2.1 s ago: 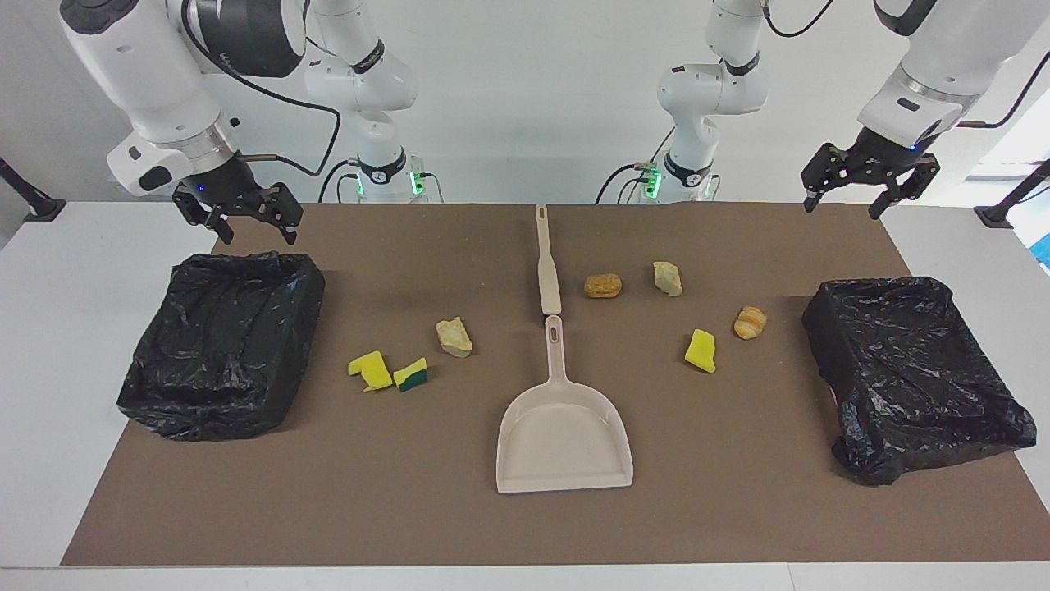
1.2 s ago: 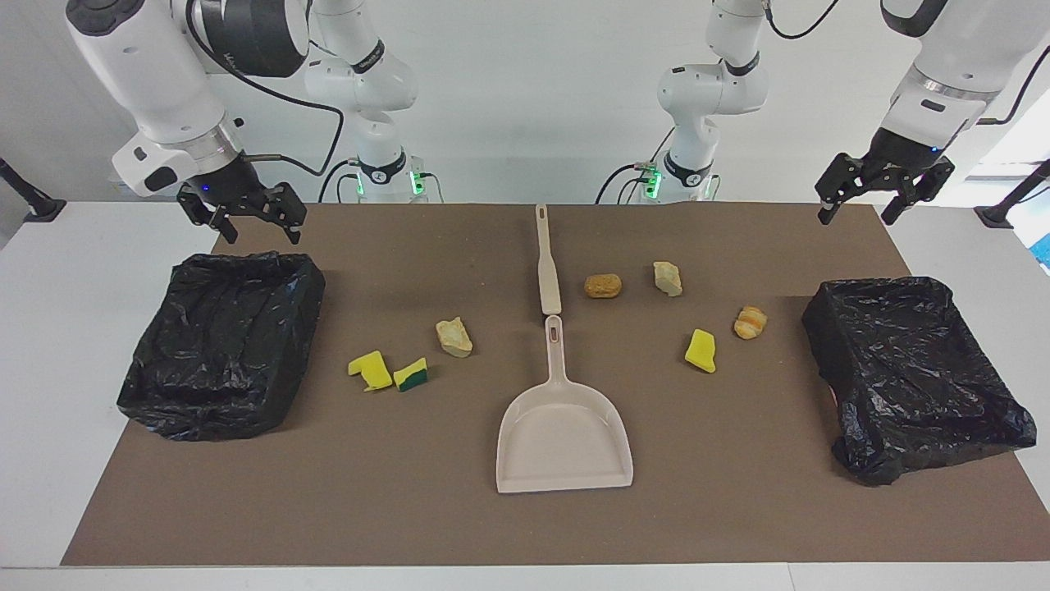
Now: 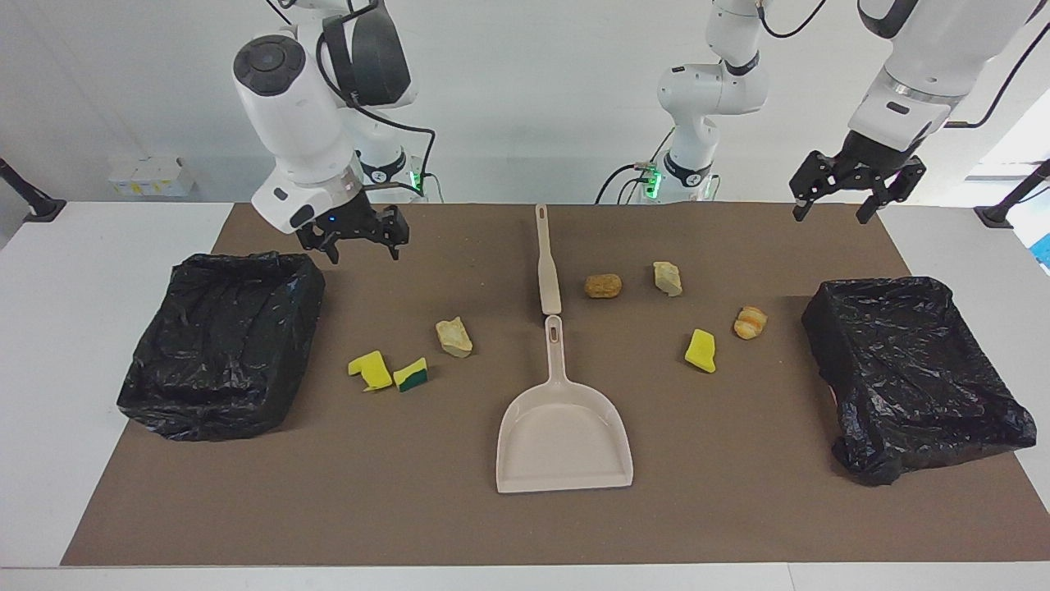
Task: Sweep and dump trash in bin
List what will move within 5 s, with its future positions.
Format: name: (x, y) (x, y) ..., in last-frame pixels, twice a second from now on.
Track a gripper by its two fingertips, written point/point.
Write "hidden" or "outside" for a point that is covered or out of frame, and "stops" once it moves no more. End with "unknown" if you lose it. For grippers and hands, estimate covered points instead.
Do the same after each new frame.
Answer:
beige dustpan: (563, 427) (563, 427) (563, 427) (563, 427) (563, 427) (569, 432) (552, 433) (525, 420) (482, 391) (456, 355) (458, 330)
robot's left gripper: (800, 216)/(859, 218) (755, 207)/(812, 213) (743, 203)/(800, 209) (743, 203)/(800, 209) (743, 204)/(799, 209) (743, 204)/(799, 210) (729, 204)/(785, 211) (649, 220)/(701, 227) (578, 228)/(623, 234) (545, 239)/(586, 244) (529, 233)/(568, 237)
robot's right gripper: (338, 260)/(394, 257) (416, 300)/(468, 296) (480, 347)/(529, 340) (532, 353)/(578, 347) (537, 357)/(576, 352) (544, 361)/(560, 359) (527, 361)/(544, 358) (471, 355)/(486, 346) (408, 360)/(417, 345) (382, 339)/(384, 323) (388, 328)/(389, 312)

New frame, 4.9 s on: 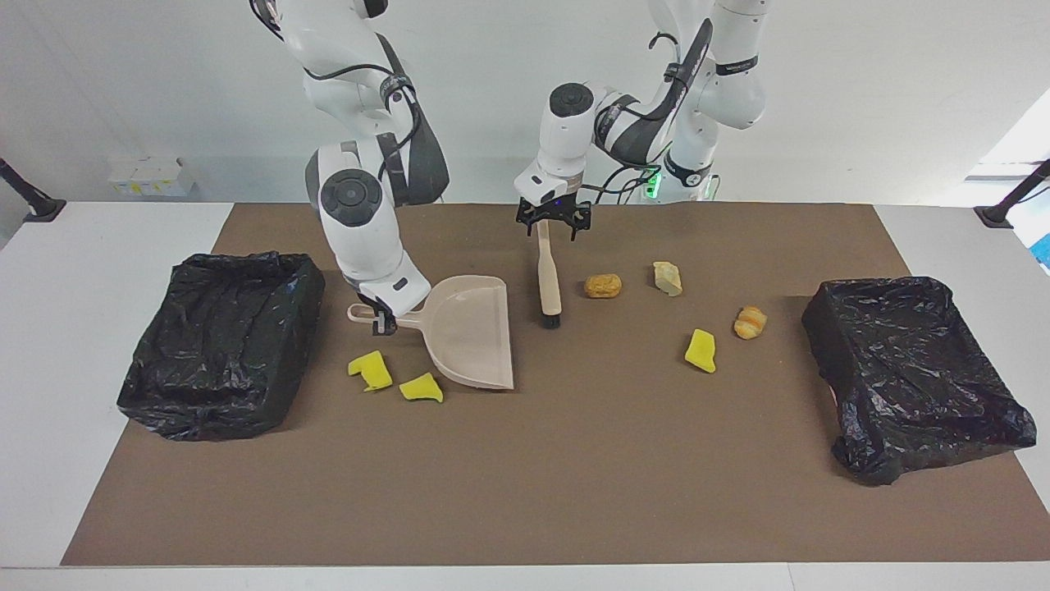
beige dustpan: (459, 330) (451, 330) (455, 329) (465, 328) (482, 325) (507, 328) (519, 331) stops
beige hand brush: (546, 269) (546, 269) (548, 269) (559, 269) (587, 269) (668, 276) (742, 282) (756, 287) (723, 300) (683, 307) (684, 282)
small golden bread roll: (750, 322) (750, 322) (750, 322) (750, 322) (750, 322) (750, 322) (750, 322) (733, 325) (700, 332) (658, 338) (658, 338)
yellow sponge piece: (701, 350) (701, 350) (701, 350) (701, 350) (701, 350) (701, 350) (701, 350) (697, 352) (689, 358) (658, 363) (658, 363)
robot's left gripper: (529, 234)/(569, 238) (533, 236)/(564, 239) (539, 238)/(562, 240) (548, 239)/(559, 240) (573, 234)/(584, 234) (647, 236)/(658, 233) (720, 253)/(730, 247) (738, 259)/(748, 254) (710, 263)/(721, 260) (671, 270)/(682, 270) (663, 243)/(674, 241)
robot's right gripper: (390, 328)/(391, 313) (384, 327)/(385, 312) (385, 327)/(387, 312) (396, 326)/(397, 311) (417, 322)/(417, 307) (448, 317)/(448, 303) (459, 325)/(460, 311) stops

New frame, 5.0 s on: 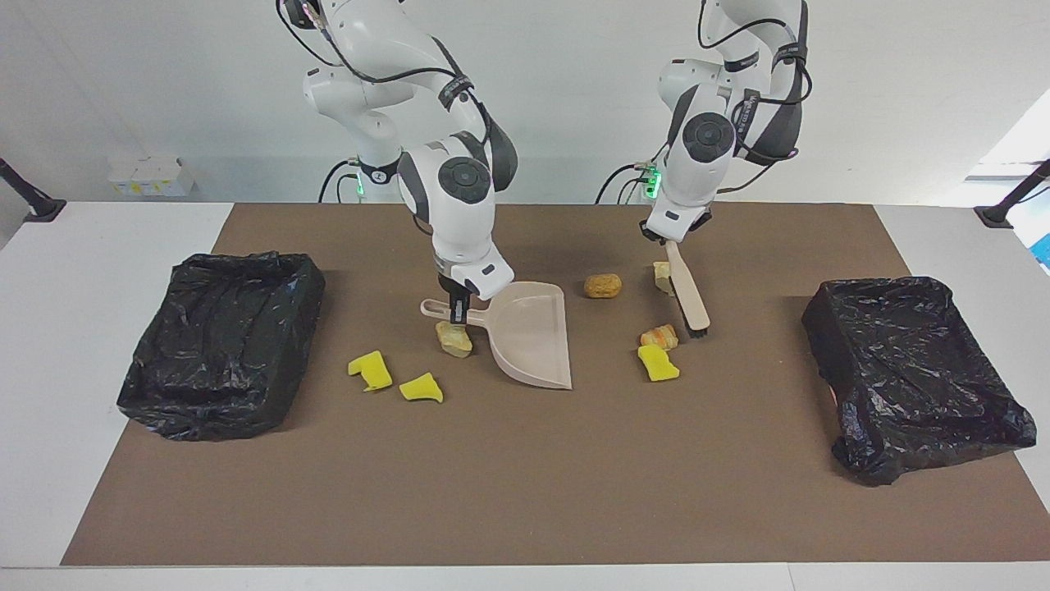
beige hand brush: (684, 281) (683, 255) (674, 246) (661, 258) (653, 274) (640, 262) (623, 259) (610, 270) (614, 280) (655, 291) (705, 322)
brown bread nugget: (602, 286) (602, 286) (602, 286) (602, 286) (602, 286) (602, 286) (600, 287) (595, 298) (589, 316) stops
pale beige chunk: (666, 277) (666, 277) (666, 277) (665, 287) (661, 308) (658, 322) (658, 322) (655, 329) (645, 341) stops
small golden bread roll: (658, 338) (658, 338) (658, 338) (658, 338) (658, 343) (658, 350) (658, 350) (661, 352) (668, 357) stops
robot's left gripper: (662, 242)/(673, 239) (647, 224)/(655, 217) (641, 215)/(648, 207) (623, 238)/(630, 231) (615, 263)/(622, 256) (603, 236)/(611, 229) (583, 237)/(589, 230) (577, 253)/(582, 246) (571, 255)/(579, 249) (621, 259)/(630, 254) (686, 282)/(697, 280)

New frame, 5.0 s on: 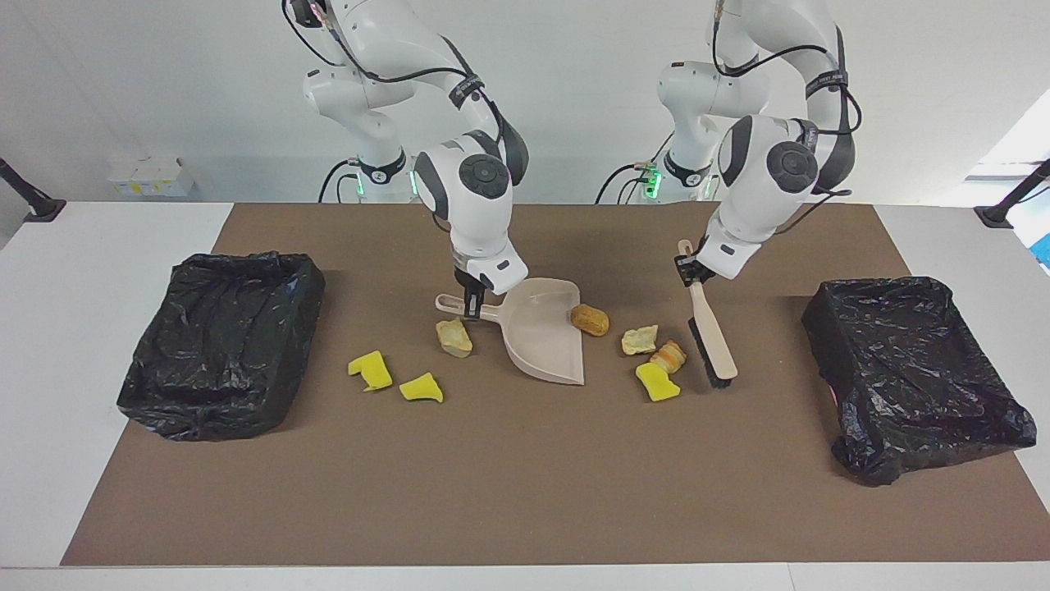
beige dustpan: (533, 327) (533, 327) (542, 330) (553, 332) (554, 335) (531, 335) (469, 324) (355, 324) (248, 309) (179, 299) (156, 296)
beige hand brush: (707, 323) (717, 352) (668, 344) (613, 318) (604, 307) (621, 299) (614, 272) (588, 246) (573, 237) (576, 240) (579, 246)
brown bread nugget: (589, 320) (589, 320) (591, 317) (565, 302) (562, 302) (540, 302) (482, 290) (374, 289) (274, 276) (217, 267) (240, 274)
pale beige chunk: (640, 340) (640, 340) (625, 334) (568, 321) (545, 323) (520, 324) (461, 314) (349, 313) (244, 298) (184, 281) (203, 300)
small golden bread roll: (668, 358) (668, 358) (642, 353) (588, 336) (568, 334) (547, 336) (490, 324) (379, 325) (274, 313) (211, 306) (228, 322)
yellow sponge piece: (658, 381) (658, 381) (629, 378) (557, 354) (548, 353) (524, 356) (466, 348) (351, 351) (239, 335) (170, 323) (169, 328)
robot's left gripper: (688, 284)/(699, 282) (707, 313)/(719, 314) (667, 306)/(679, 308) (610, 280)/(621, 283) (604, 273)/(615, 275) (610, 266)/(621, 265) (599, 235)/(610, 234) (575, 210)/(585, 210) (562, 210)/(572, 210) stops
robot's right gripper: (472, 320)/(474, 307) (472, 320)/(474, 307) (481, 320)/(483, 308) (495, 321)/(497, 309) (494, 321)/(497, 309) (468, 322)/(472, 309) (395, 317)/(398, 303) (278, 326)/(283, 311) (157, 303)/(165, 288) (78, 266)/(89, 251) (73, 252)/(85, 238)

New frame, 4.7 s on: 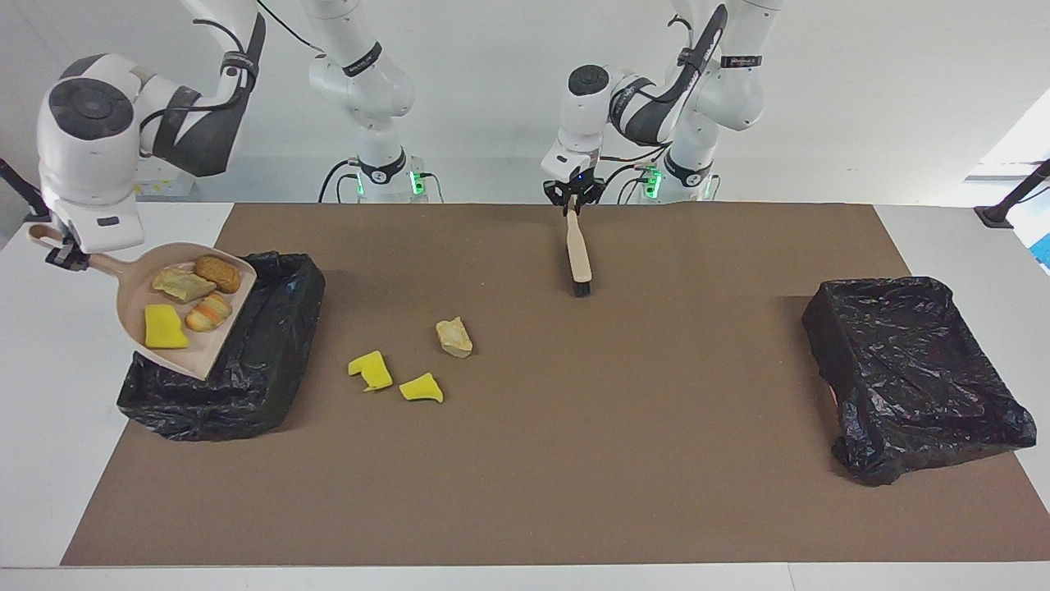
beige dustpan: (172, 304) (149, 293) (136, 284) (172, 286) (276, 294) (349, 318) (433, 348) (520, 382) (561, 408) (569, 415) (569, 415)
brown bread nugget: (217, 273) (250, 275) (276, 277) (276, 277) hidden (276, 277) stops
pale beige chunk: (182, 284) (213, 306) (236, 323) stops
small golden bread roll: (207, 312) (237, 327) (261, 338) (261, 338) hidden (261, 338) stops
yellow sponge piece: (164, 327) (171, 329) (183, 333) (208, 343) (218, 343) stops
robot's left gripper: (564, 214)/(573, 214) (567, 219)/(577, 218) (564, 228)/(586, 227) (566, 243)/(607, 244) (609, 289)/(658, 291) (712, 284)/(770, 286) (793, 217)/(855, 217) (799, 198)/(856, 200) (818, 195)/(878, 199) (827, 197)/(887, 200) (826, 194)/(887, 198)
robot's right gripper: (78, 264)/(89, 249) (67, 246)/(79, 232) (52, 232)/(63, 217) (84, 232)/(95, 218) (192, 255)/(203, 241) (268, 262)/(282, 251) (402, 276)/(419, 270) (497, 308)/(513, 306) (554, 345)/(570, 344) (542, 339)/(587, 337) (544, 275)/(590, 273)

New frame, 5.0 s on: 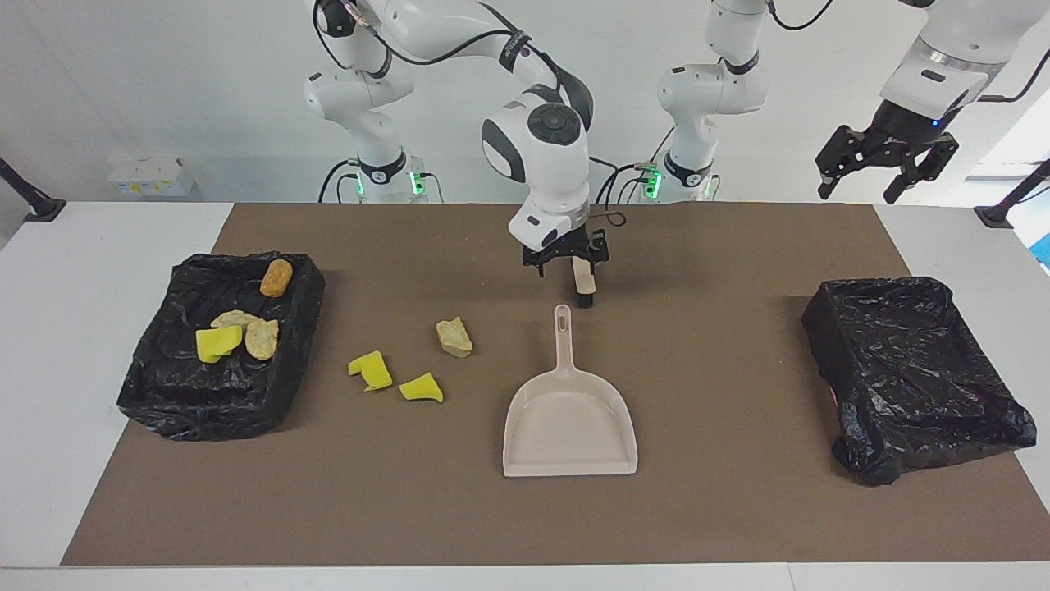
beige dustpan: (569, 415) (569, 415) (569, 415) (569, 415) (569, 415) (569, 415) (569, 415) (569, 415) (567, 416) (561, 409) (559, 382)
beige hand brush: (581, 253) (581, 253) (581, 253) (580, 253) (572, 253) (550, 255) (480, 269) (402, 300) (358, 331) (362, 348) (392, 345)
yellow and green sponge piece: (422, 387) (422, 387) (422, 387) (422, 387) (422, 387) (422, 387) (422, 387) (422, 387) (422, 387) (428, 388) (449, 390)
notched yellow sponge piece: (371, 369) (371, 369) (371, 369) (371, 369) (371, 369) (371, 369) (371, 369) (371, 369) (373, 371) (386, 373) (414, 372)
robot's left gripper: (826, 194)/(887, 198) (793, 203)/(855, 209) (682, 246)/(741, 254) (625, 285)/(680, 291) (574, 316)/(625, 322) (563, 332)/(612, 337) (550, 337)/(597, 342) (544, 343)/(590, 348) (558, 349)/(575, 350) (563, 344)/(579, 347) (588, 315)/(602, 322)
robot's right gripper: (544, 273)/(590, 271) (556, 226)/(598, 224) (558, 220)/(596, 220) (562, 218)/(588, 218) (569, 221)/(580, 221) (550, 225)/(561, 226) (494, 220)/(506, 223) (412, 255)/(425, 258) (333, 288)/(347, 290) (351, 305)/(364, 304) (377, 303)/(389, 301)

